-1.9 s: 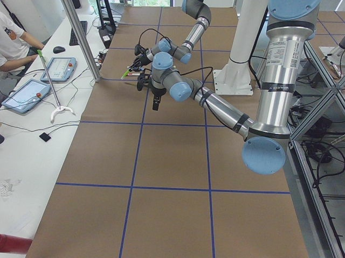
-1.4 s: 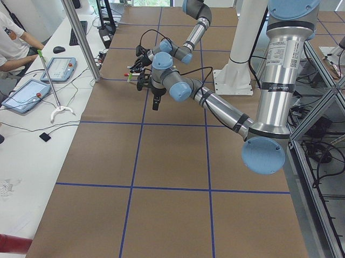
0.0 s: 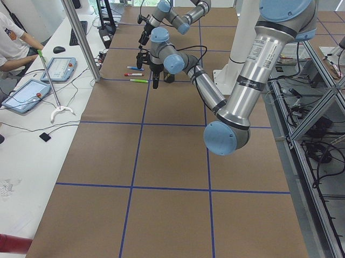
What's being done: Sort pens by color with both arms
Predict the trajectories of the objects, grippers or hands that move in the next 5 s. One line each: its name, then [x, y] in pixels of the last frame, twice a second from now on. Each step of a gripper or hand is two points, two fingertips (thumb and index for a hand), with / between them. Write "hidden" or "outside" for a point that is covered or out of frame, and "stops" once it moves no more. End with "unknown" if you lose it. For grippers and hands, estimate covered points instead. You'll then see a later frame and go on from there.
yellow marker pen: hidden [170, 73] [170, 73] [170, 73] [170, 73] [170, 73] [170, 73] [170, 73] [169, 71] [166, 67] [162, 63]
person's hand: [37, 55]/[39, 56] [37, 55]/[39, 56] [37, 55]/[39, 56] [37, 55]/[39, 56] [37, 54]/[39, 55] [36, 49]/[39, 51] [36, 45]/[39, 48] outside outside outside outside
robot's left gripper: [159, 83]/[159, 71] [161, 70]/[161, 61] [168, 66]/[167, 59] [173, 69]/[172, 62] [173, 68]/[172, 64] [173, 69]/[172, 64] [173, 69]/[172, 65] [173, 70]/[172, 67] [173, 70]/[172, 68] [173, 67]/[173, 66] [171, 58]/[170, 57]
robot's right gripper: [142, 42]/[142, 37] [149, 29]/[150, 25] stops

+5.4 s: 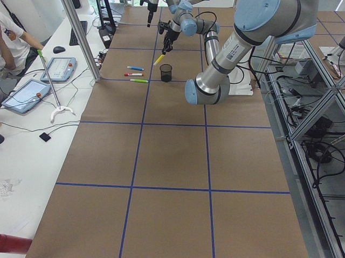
yellow marker pen: [159, 59] [149, 68] [138, 76] [128, 85] [128, 87] stops
robot's left gripper: [163, 55]/[163, 53] [148, 65]/[147, 63] [133, 79]/[133, 78] [132, 84]/[132, 82] [135, 85]/[134, 75] [140, 94]/[141, 84] [144, 128]/[148, 117] [154, 156]/[160, 142] [154, 173]/[160, 156] stops
robot's right gripper: [149, 28]/[150, 24] [148, 28]/[150, 24] [147, 29]/[149, 26] [147, 30]/[150, 27] [147, 30]/[150, 27] [148, 31]/[151, 28] [153, 25]/[154, 20] [165, 15]/[163, 11] [168, 11]/[166, 7] stops

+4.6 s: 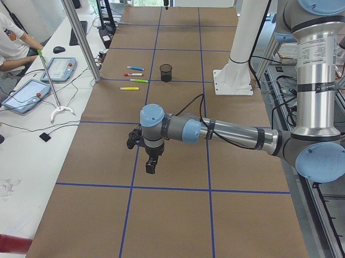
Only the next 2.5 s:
robot's left gripper: [153, 172]/[159, 156] [153, 171]/[160, 155] [154, 170]/[161, 153] [154, 167]/[161, 151] [160, 170]/[165, 153] [162, 167]/[166, 149]

